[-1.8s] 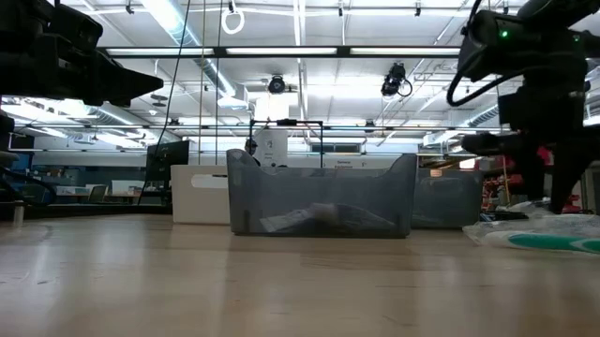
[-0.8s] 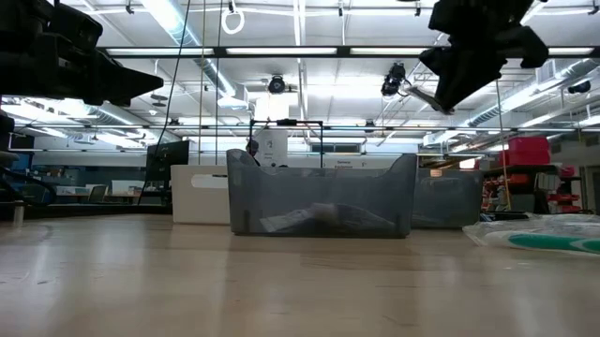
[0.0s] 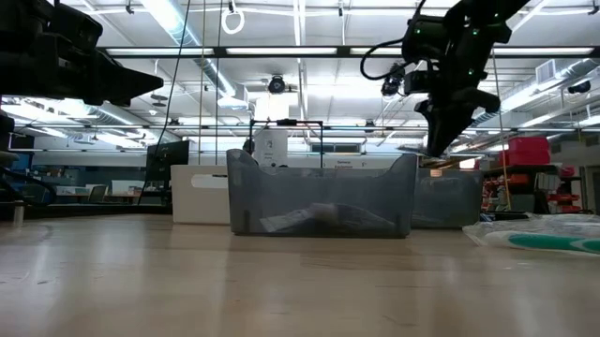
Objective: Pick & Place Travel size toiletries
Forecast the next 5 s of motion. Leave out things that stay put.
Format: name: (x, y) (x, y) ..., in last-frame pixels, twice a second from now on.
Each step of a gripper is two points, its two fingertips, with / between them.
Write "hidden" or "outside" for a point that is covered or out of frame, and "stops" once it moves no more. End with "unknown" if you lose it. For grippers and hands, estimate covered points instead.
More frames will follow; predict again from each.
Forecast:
small flat sachet: (422, 153) (430, 185) hidden hidden hidden hidden hidden hidden hidden hidden hidden
robot's right gripper: (435, 155)/(432, 154) (434, 181)/(431, 181) (429, 185)/(424, 184) (432, 182)/(422, 181) (444, 150)/(433, 150) (446, 130)/(435, 132) (464, 115)/(443, 120) (522, 91)/(482, 102) outside/(551, 145) outside outside

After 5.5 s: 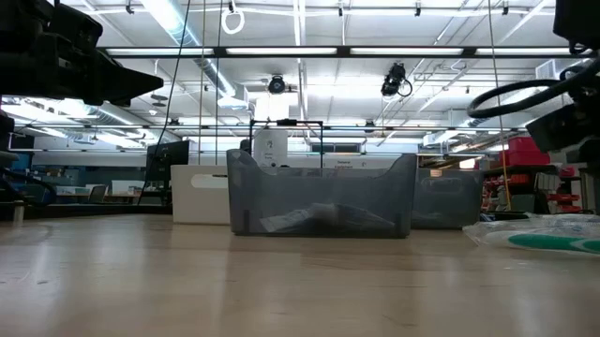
small toothpaste tube: hidden hidden hidden hidden hidden hidden (448, 97) (387, 91) (335, 100) (316, 172) (305, 215)
robot's right gripper: outside outside outside outside outside (548, 135)/(534, 142) (430, 85)/(421, 91) (361, 57)/(358, 64) (327, 91)/(325, 97) (335, 129)/(332, 136) (337, 106)/(332, 120)

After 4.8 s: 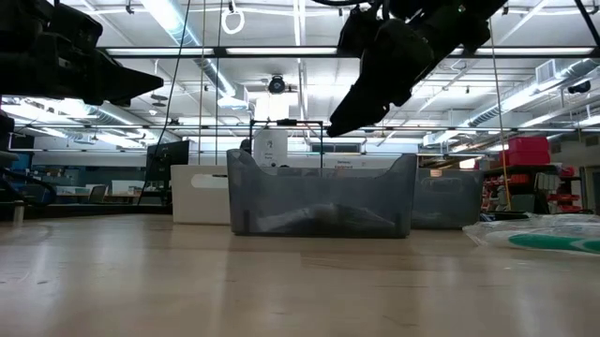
wrapped green toothbrush: (570, 239) (570, 239) (570, 239) (570, 239) (570, 239) (570, 239) (570, 239) (570, 239) (568, 238) (576, 234) (584, 230)
robot's right gripper: (335, 124)/(331, 135) (357, 92)/(350, 105) (411, 86)/(398, 98) (492, 117)/(472, 128) (579, 132)/(535, 150) outside/(567, 206) outside/(559, 214) outside/(560, 245) outside/(570, 253) outside/(585, 255) outside/(597, 247)

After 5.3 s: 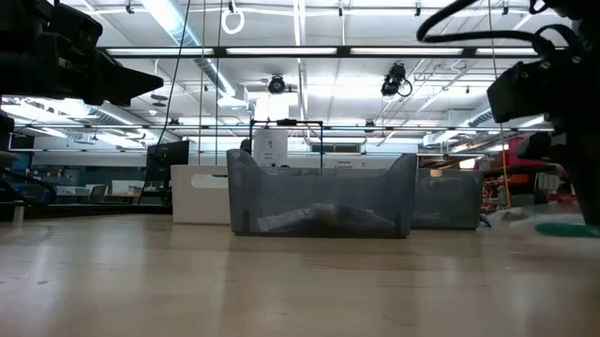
wrapped green toothbrush: (589, 227) (565, 179) (489, 150) (441, 128) (405, 88) (358, 86) (335, 109) (327, 136) (321, 158) hidden hidden
robot's right gripper: outside (562, 185)/(556, 186) (453, 141)/(451, 141) (434, 136)/(433, 135) (396, 81)/(395, 81) (349, 79)/(350, 79) (312, 107)/(313, 106) (308, 147)/(309, 146) (313, 157)/(315, 154) (313, 161)/(319, 154) (310, 119)/(316, 115)

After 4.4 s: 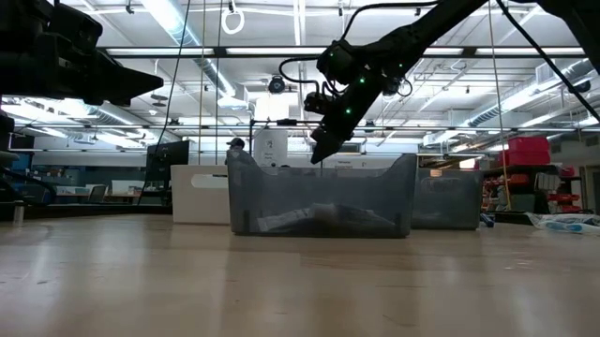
robot's right gripper: (312, 161)/(318, 154) (310, 130)/(316, 124) (329, 88)/(330, 89) (413, 129)/(408, 129) (474, 137)/(460, 136) (532, 133)/(496, 132) (584, 149)/(522, 145) outside/(566, 152) outside/(596, 179) outside/(595, 213) outside/(598, 236)

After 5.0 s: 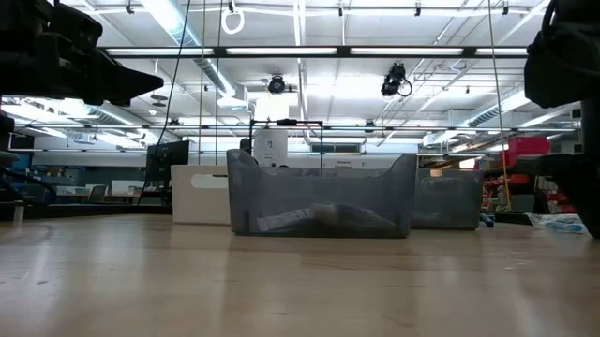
wrapped blue toothbrush: (574, 224) (574, 224) (569, 214) (569, 164) (495, 110) (387, 97) (358, 93) (328, 114) (311, 144) (317, 161) (319, 166)
robot's right gripper: outside/(598, 236) outside outside/(598, 228) outside/(576, 157) (497, 87)/(477, 90) (378, 70)/(371, 70) (343, 62)/(343, 60) (311, 93)/(313, 90) (293, 134)/(294, 132) (298, 148)/(299, 145) (298, 155)/(299, 151)

